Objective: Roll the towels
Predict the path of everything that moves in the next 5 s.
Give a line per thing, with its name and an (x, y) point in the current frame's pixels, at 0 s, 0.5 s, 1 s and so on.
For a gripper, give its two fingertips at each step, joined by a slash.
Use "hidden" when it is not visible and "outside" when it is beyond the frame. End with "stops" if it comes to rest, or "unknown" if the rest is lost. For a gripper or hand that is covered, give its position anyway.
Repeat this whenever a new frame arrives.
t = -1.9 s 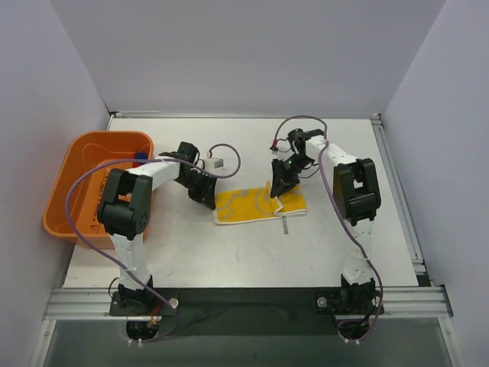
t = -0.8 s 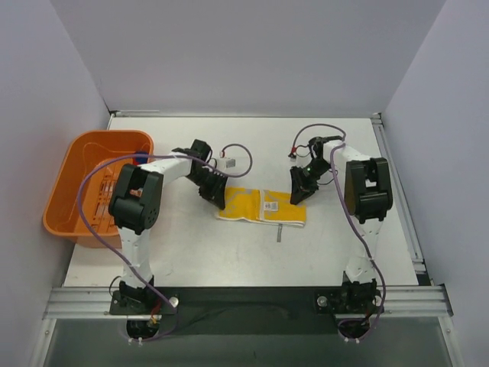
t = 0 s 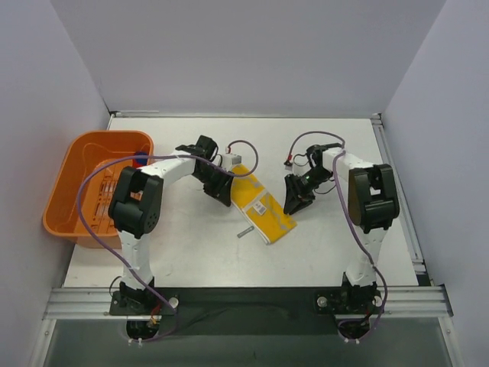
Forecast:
yellow patterned towel: (261, 204) (258, 209) (258, 209) (258, 210) (258, 212) (258, 218) (259, 214) (256, 213) (258, 212) stops
robot's left gripper: (226, 203)/(230, 205) (229, 180)/(233, 182) (234, 200)/(237, 212) (255, 238)/(253, 253) (257, 246)/(256, 252) (251, 257)/(251, 257) (255, 237)/(255, 237) (246, 224)/(246, 224) (249, 221)/(249, 221) stops
robot's right gripper: (285, 213)/(289, 213) (274, 234)/(279, 235) (265, 200)/(270, 202) (255, 222)/(258, 224) (255, 221)/(259, 223) (260, 210)/(263, 212) (259, 222)/(262, 222) (259, 222)/(262, 222) (267, 199)/(272, 200) (263, 208)/(267, 209) (267, 195)/(274, 199)

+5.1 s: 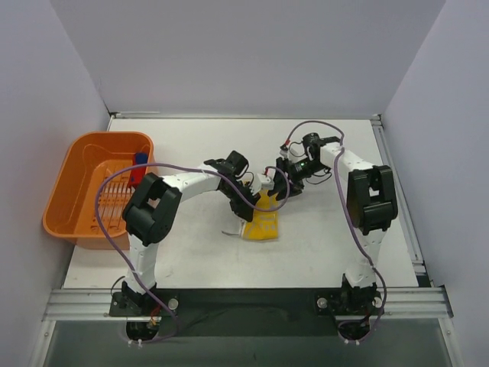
yellow patterned towel: (261, 211) (260, 211) (259, 210) (258, 210) (258, 210) (257, 209) (255, 207) (251, 207) (248, 208) stops
robot's left gripper: (251, 218)/(252, 220) (251, 218)/(251, 220) (248, 215)/(250, 219) (242, 206)/(245, 224) (256, 221)/(254, 240) (254, 230)/(253, 236) (252, 227)/(252, 228) (248, 227)/(248, 228) stops
robot's right gripper: (268, 195)/(275, 199) (267, 217)/(273, 220) (274, 225)/(276, 225) (274, 226)/(275, 226) (272, 225)/(273, 225) (270, 224)/(272, 224) (283, 197)/(290, 198) (273, 215)/(279, 217) (267, 226)/(272, 214) (253, 238)/(255, 221) (250, 230)/(250, 228)

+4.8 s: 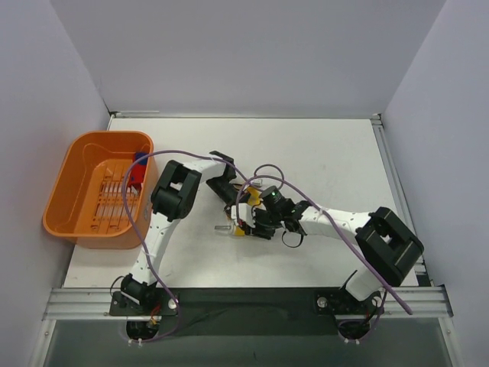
robot's left gripper: (246, 229)/(246, 229) (240, 221)/(242, 222) (221, 194)/(225, 196) (212, 175)/(217, 181) (243, 216)/(240, 230) (247, 224)/(242, 236) (248, 234)/(248, 234) (252, 229)/(252, 229) (252, 220)/(252, 220) (252, 220)/(252, 220) (241, 218)/(243, 218)
robot's right gripper: (252, 234)/(252, 226) (248, 232)/(248, 230) (255, 235)/(256, 234) (252, 230)/(253, 230) (251, 228)/(252, 229) (251, 227)/(252, 228) (256, 202)/(261, 204) (300, 186)/(307, 184) (275, 229)/(278, 214) (257, 229)/(258, 213) (248, 224)/(249, 222)

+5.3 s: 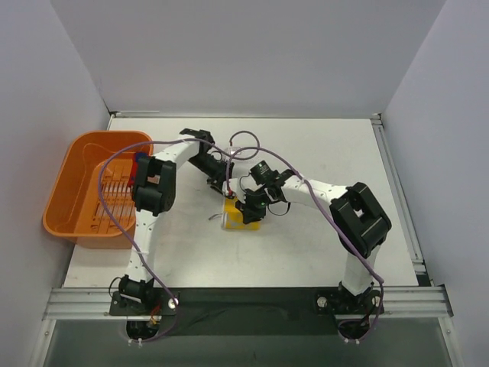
yellow patterned towel: (242, 213) (236, 216) (231, 218) (231, 220) (233, 223) (231, 219) stops
robot's left gripper: (231, 197)/(234, 197) (206, 158)/(211, 160) (214, 201)/(217, 218) (228, 220)/(226, 239) (229, 230)/(228, 232) (226, 222)/(226, 223) (226, 215)/(226, 215) (226, 214)/(226, 215) (226, 214)/(226, 215) (224, 212)/(225, 213) (212, 196)/(215, 198)
robot's right gripper: (244, 222)/(244, 220) (240, 223)/(240, 221) (234, 227)/(234, 226) (234, 229)/(235, 229) (235, 228)/(237, 229) (257, 196)/(262, 196) (270, 199)/(275, 198) (249, 224)/(252, 207) (235, 228)/(233, 213) (233, 216)/(233, 214) (239, 221)/(239, 219)

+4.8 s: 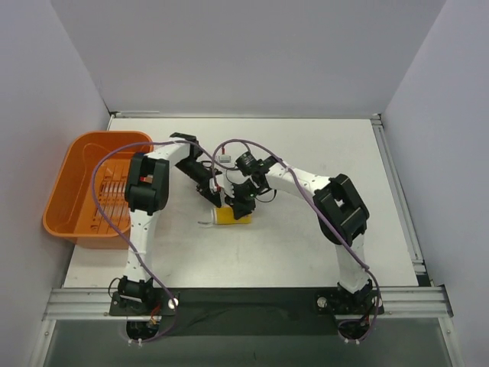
yellow patterned towel: (231, 216) (236, 219) (238, 217) (238, 218) (242, 216) (242, 213) (241, 211) (240, 211) (239, 211) (239, 207) (234, 197)
robot's left gripper: (219, 204)/(221, 205) (200, 172)/(205, 176) (223, 202)/(225, 214) (235, 214)/(233, 225) (238, 212)/(239, 216) (238, 211)/(240, 214) (235, 207)/(238, 215) (230, 205)/(229, 224) (240, 201)/(237, 221) (245, 199)/(242, 216) (243, 202)/(242, 211)
robot's right gripper: (236, 218)/(236, 216) (241, 219)/(241, 218) (241, 217)/(242, 217) (241, 217)/(242, 217) (258, 199)/(265, 201) (256, 211)/(265, 214) (252, 209)/(254, 210) (248, 208)/(250, 209) (247, 208)/(249, 209) (249, 202)/(251, 203) (248, 195)/(256, 203)

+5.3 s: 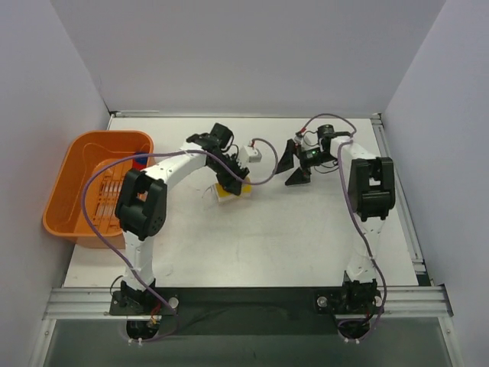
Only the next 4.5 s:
yellow patterned towel: (231, 190) (139, 147) (104, 144) (109, 165) (115, 167) (122, 169) (123, 171) (124, 173) hidden hidden
robot's left gripper: (237, 188)/(240, 194) (158, 120)/(166, 122) (101, 152)/(109, 150) (112, 163)/(120, 161) (125, 166)/(133, 164) (125, 167)/(132, 166) (126, 168)/(135, 167) (122, 170)/(137, 168) (113, 157)/(135, 155) (151, 113)/(175, 122)
robot's right gripper: (273, 173)/(285, 184) (280, 184)/(295, 191) (283, 189)/(299, 194) (281, 190)/(298, 193) (282, 191)/(299, 194) (282, 191)/(300, 194) (282, 191)/(300, 194) (282, 191)/(300, 194) (281, 188)/(298, 191) (290, 179)/(308, 182)

